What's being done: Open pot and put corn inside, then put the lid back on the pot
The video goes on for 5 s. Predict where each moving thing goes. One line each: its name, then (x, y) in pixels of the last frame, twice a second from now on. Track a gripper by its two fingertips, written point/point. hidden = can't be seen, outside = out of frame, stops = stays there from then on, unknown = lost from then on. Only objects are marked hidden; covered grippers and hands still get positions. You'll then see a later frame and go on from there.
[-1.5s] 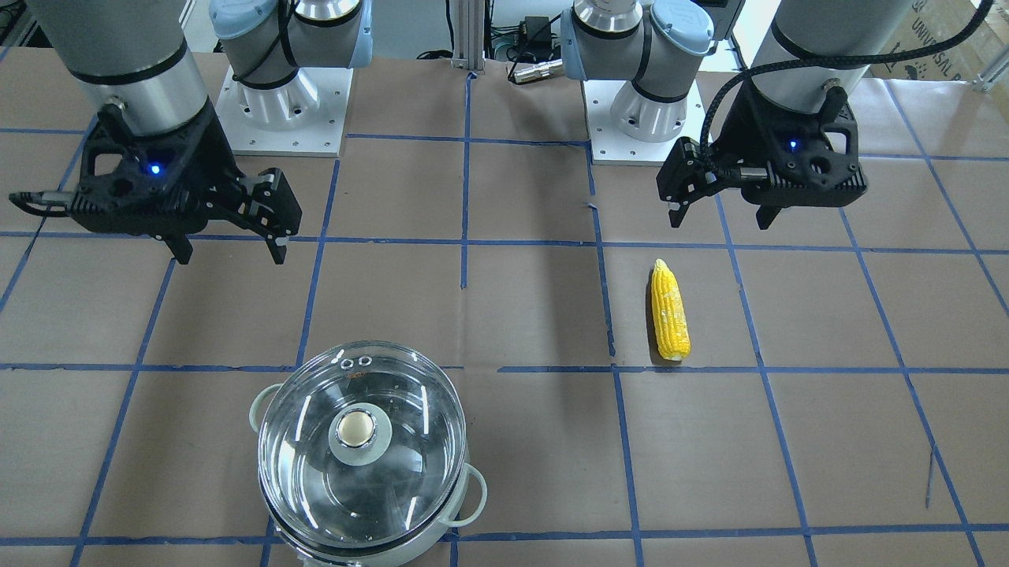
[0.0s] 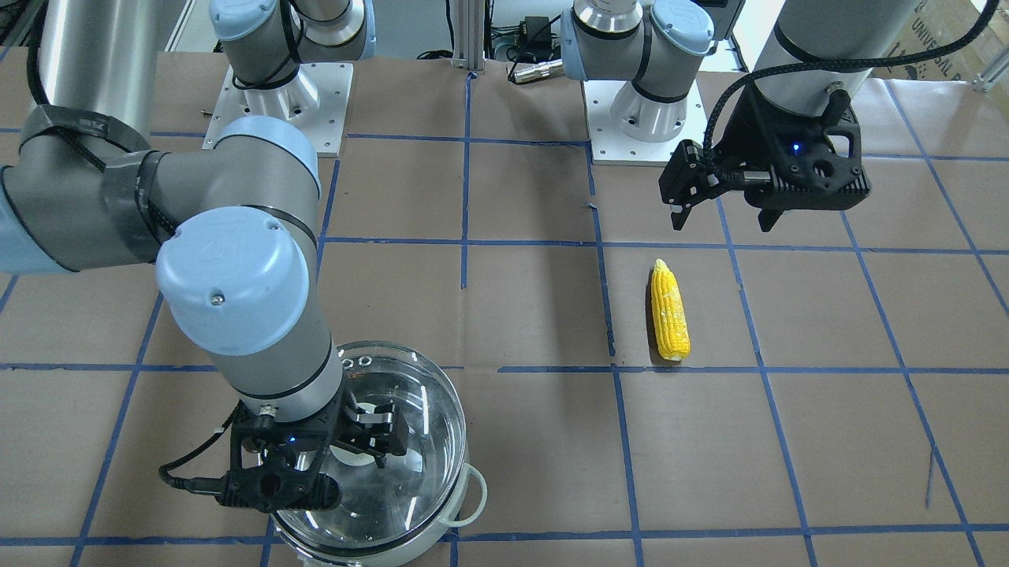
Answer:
glass pot lid: (361, 444) (361, 444) (361, 444) (361, 444) (361, 444) (352, 432) (313, 379) (274, 327) (248, 282) (239, 247) (234, 228)
yellow corn cob: (670, 310) (670, 310) (670, 310) (670, 310) (670, 310) (670, 310) (670, 310) (670, 310) (670, 310) (670, 310) (649, 319)
robot's left gripper: (759, 226)/(679, 225) (761, 228)/(681, 227) (761, 227)/(681, 226) (758, 225)/(679, 224) (738, 248)/(666, 246) (725, 267)/(657, 262) (720, 275)/(657, 269) (716, 299)/(661, 293) (701, 320)/(648, 313) (694, 334)/(646, 328) (680, 337)/(658, 335)
robot's right gripper: (389, 458)/(310, 457) (405, 446)/(329, 448) (396, 445)/(321, 448) (391, 443)/(325, 446) (380, 443)/(337, 445) (379, 442)/(336, 444) (323, 439)/(275, 441) (261, 350)/(211, 352) (256, 271)/(210, 272) (249, 229)/(202, 229) (249, 218)/(201, 219)

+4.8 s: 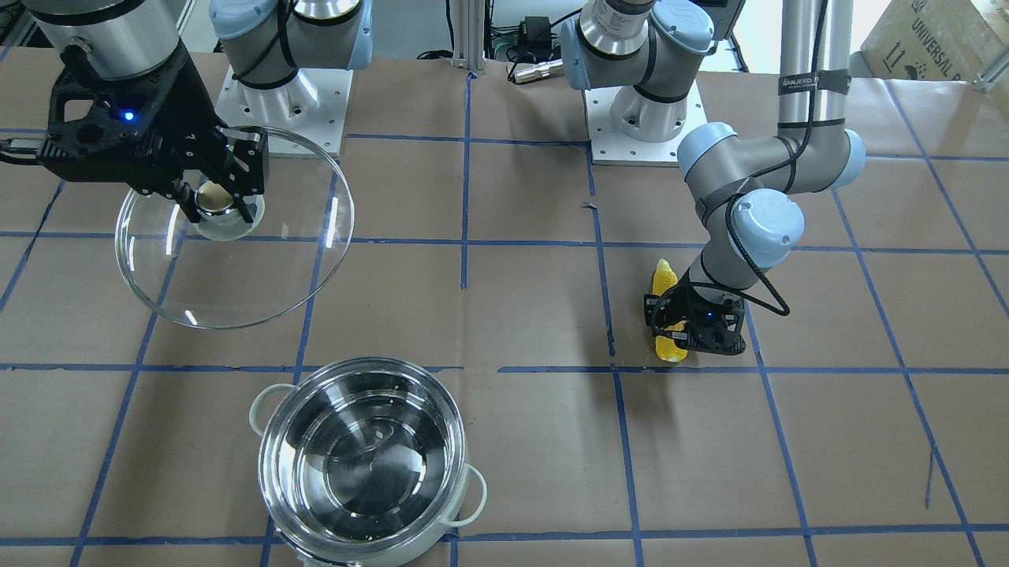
glass pot lid: (235, 228) (234, 228) (232, 227) (231, 228) (231, 230) (230, 231) (229, 232) (229, 232) (229, 232) (231, 234) (257, 297)
yellow corn cob: (670, 310) (627, 329) (584, 347) (529, 386) (471, 431) (412, 477) (401, 482) (391, 484) (369, 470) (352, 457) (352, 457)
robot's left gripper: (685, 334)/(652, 331) (665, 344)/(649, 343) (610, 368)/(591, 367) (507, 433)/(485, 431) (436, 474)/(414, 472) (421, 483)/(400, 480) (416, 493)/(394, 490) (406, 499)/(385, 496) (421, 499)/(361, 490) (435, 490)/(356, 478) (516, 446)/(435, 435)
robot's right gripper: (249, 220)/(201, 220) (249, 218)/(201, 219) (247, 219)/(200, 220) (247, 219)/(200, 220) (247, 222)/(199, 222) (247, 223)/(199, 223) (245, 223)/(197, 224) (245, 224)/(197, 224) (245, 224)/(197, 225) (247, 227)/(199, 227) (270, 282)/(221, 284)

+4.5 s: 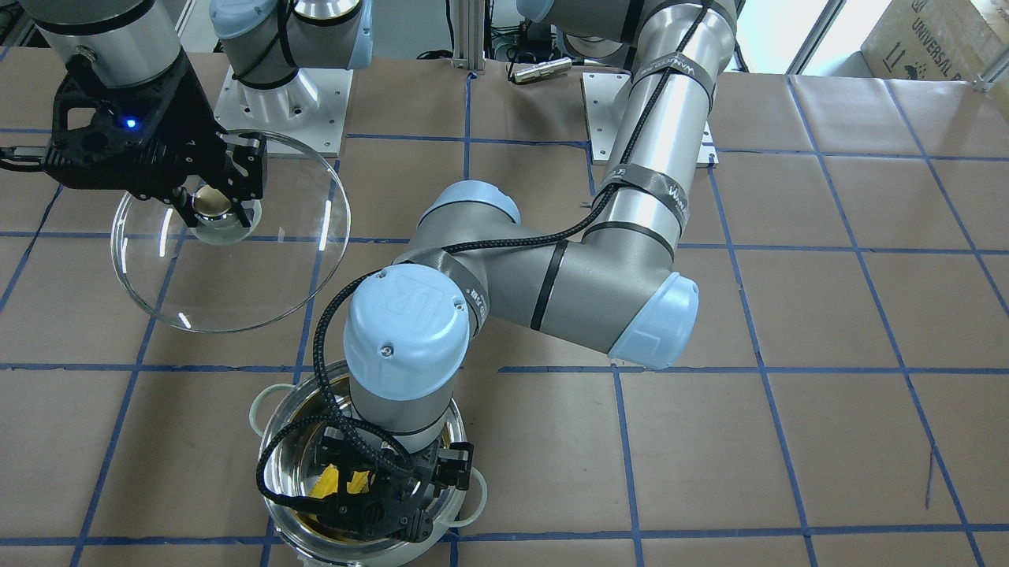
glass pot lid: (230, 232) (256, 295) (282, 358) (311, 415) (339, 466) (342, 470) (345, 471) (350, 466) (354, 462) (359, 459) (361, 457)
robot's left gripper: (435, 491)/(355, 478) (510, 449)/(429, 438) (641, 364)/(559, 357) (704, 296)/(625, 290) (730, 258)/(653, 254) (737, 255)/(659, 253) stops
robot's right gripper: (246, 226)/(199, 227) (268, 279)/(220, 281) (299, 345)/(252, 348) (349, 422)/(304, 428) (367, 469)/(322, 476) (370, 476)/(326, 482) (376, 467)/(332, 474) (377, 462)/(334, 469) (377, 455)/(333, 462) (383, 451)/(340, 459) (387, 450)/(344, 458)

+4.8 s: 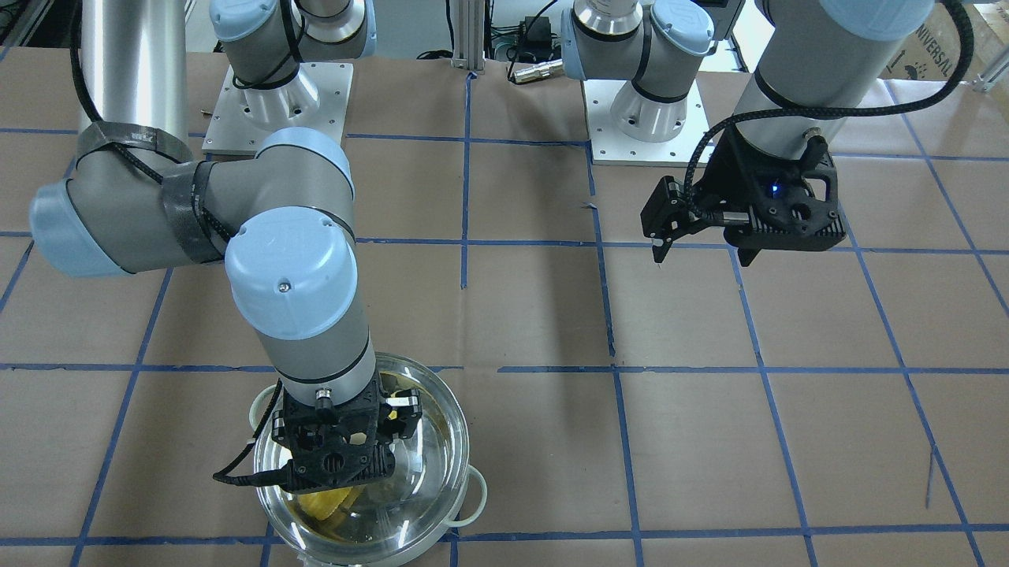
robot's left gripper: (738, 261)/(659, 258) (739, 260)/(660, 258) (738, 260)/(660, 257) (738, 260)/(660, 258) (739, 260)/(660, 257) (739, 260)/(660, 257) (739, 260)/(660, 257) (739, 260)/(660, 257) (739, 257)/(661, 255) (740, 247)/(661, 245) (736, 236)/(659, 233)
robot's right gripper: (387, 450)/(344, 458) (384, 451)/(341, 459) (383, 450)/(340, 457) (382, 447)/(340, 454) (389, 445)/(332, 455) (378, 453)/(295, 466) (341, 452)/(249, 462) (305, 374)/(210, 382) (270, 241)/(184, 249) (259, 176)/(174, 178) (260, 173)/(175, 173)

